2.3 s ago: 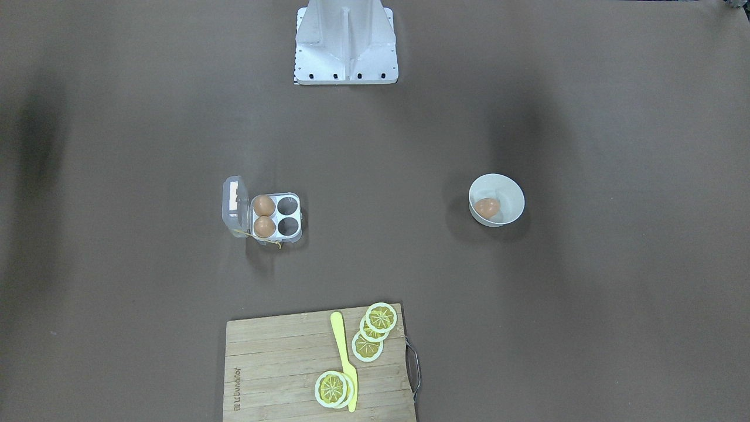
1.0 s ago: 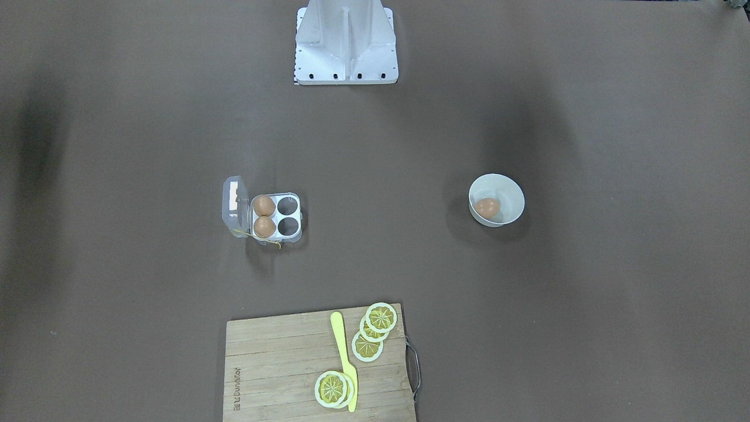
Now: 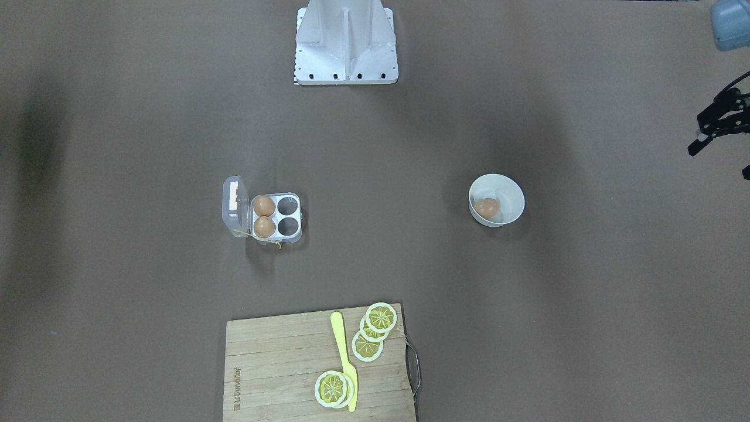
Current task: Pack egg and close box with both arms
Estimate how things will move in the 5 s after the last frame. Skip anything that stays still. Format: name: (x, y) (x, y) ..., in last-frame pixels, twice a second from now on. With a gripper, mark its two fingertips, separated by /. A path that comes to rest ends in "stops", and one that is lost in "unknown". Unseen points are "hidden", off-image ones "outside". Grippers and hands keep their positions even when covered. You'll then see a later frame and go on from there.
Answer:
robot's left gripper: (742, 177)/(692, 154) (665, 192)/(619, 162) (593, 214)/(552, 182) (555, 226)/(521, 198) (537, 228)/(510, 202) (529, 223)/(504, 198) (517, 216)/(495, 193) (508, 211)/(488, 189) (503, 211)/(484, 190) (499, 215)/(480, 193) (500, 219)/(481, 198)

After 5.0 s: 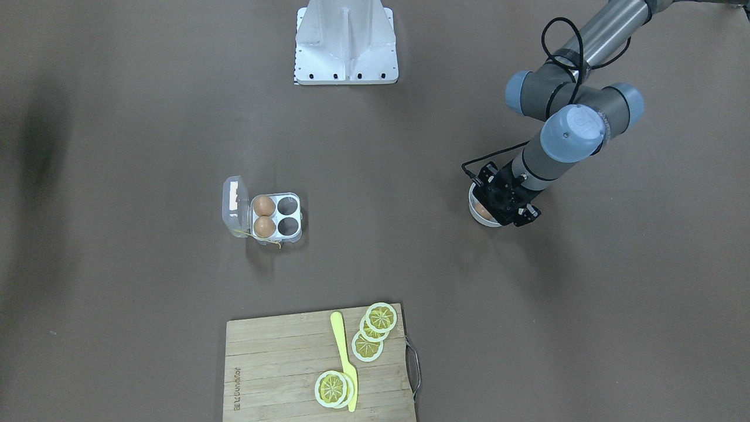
robot's left gripper: (500, 220)/(481, 199) (498, 221)/(481, 202) (493, 218)/(483, 205) (495, 221)/(479, 203) (491, 223)/(472, 201) (490, 224)/(471, 201) (488, 227)/(469, 205) stops

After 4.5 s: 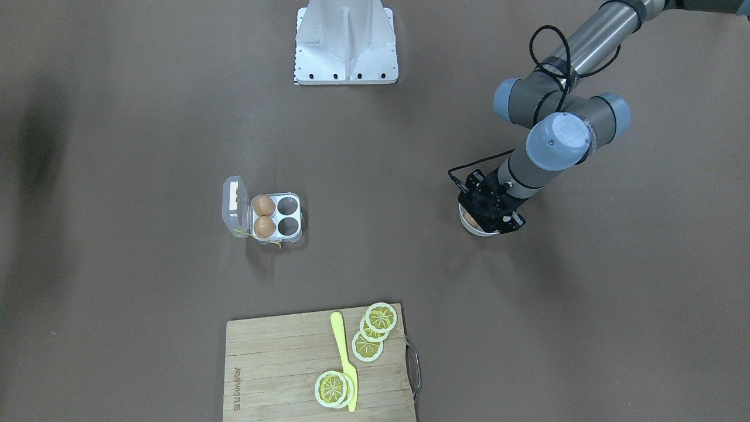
brown egg: (476, 218) (475, 218) (475, 217) (474, 217) (473, 219) (461, 220) (431, 221) (401, 222) (368, 217) (336, 208) (309, 202)
robot's left gripper: (484, 227)/(468, 208) (483, 225)/(469, 210) (483, 225)/(469, 209) (482, 223)/(469, 207) (484, 224)/(470, 207) (476, 228)/(462, 211) (453, 232)/(438, 215) (415, 234)/(399, 216) (377, 225)/(362, 207) (348, 215)/(334, 198) (319, 208)/(306, 190)

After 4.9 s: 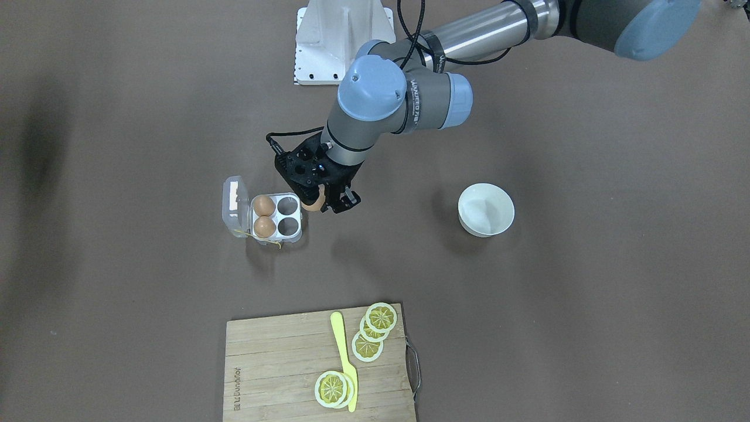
brown egg: (313, 200) (294, 208) (284, 208) (280, 204) (276, 200) (274, 199) (280, 201) (287, 204) stops
robot's left gripper: (324, 209)/(310, 191) (302, 218)/(288, 201) (296, 219)/(283, 202) (291, 213)/(279, 196) (287, 207)/(275, 191) (286, 207)/(274, 190) (289, 210)/(271, 187) (293, 217)/(268, 185) (337, 225)/(306, 193) (461, 224)/(421, 192) (574, 216)/(525, 188)

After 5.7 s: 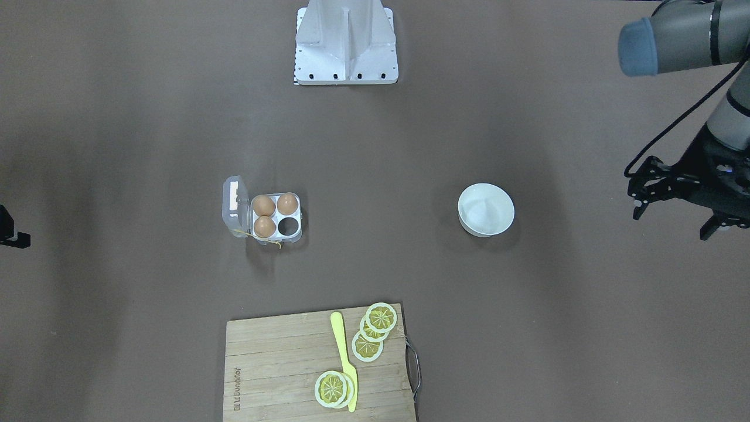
robot's left gripper: (698, 236)/(637, 217) outside/(702, 237) outside/(732, 241) outside/(735, 239) outside/(738, 238) outside/(739, 239) outside/(739, 239) outside/(739, 238) outside/(740, 239) outside/(741, 237) outside
robot's right gripper: (27, 244)/(24, 245) (76, 240)/(76, 240) (145, 217)/(145, 217) (188, 213)/(188, 213) (210, 218)/(210, 218) (229, 213)/(229, 213) (249, 214)/(249, 214) (264, 216)/(264, 216) (215, 248)/(202, 258) (107, 296)/(73, 310) outside

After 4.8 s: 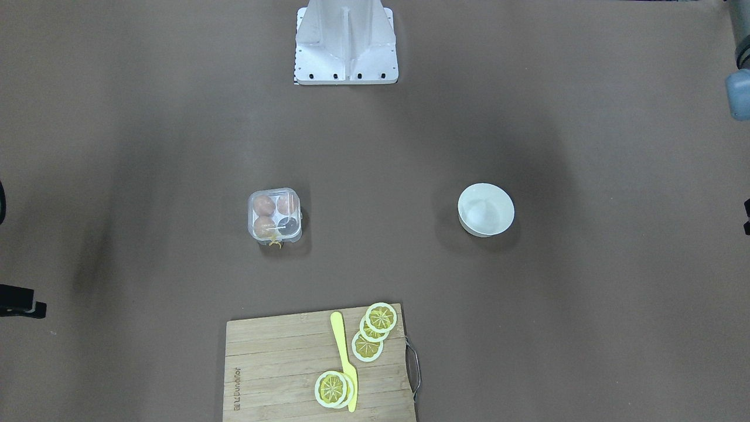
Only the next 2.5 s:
robot's left gripper: outside/(747, 233) outside outside outside outside outside
robot's right gripper: (41, 315)/outside outside outside outside outside outside

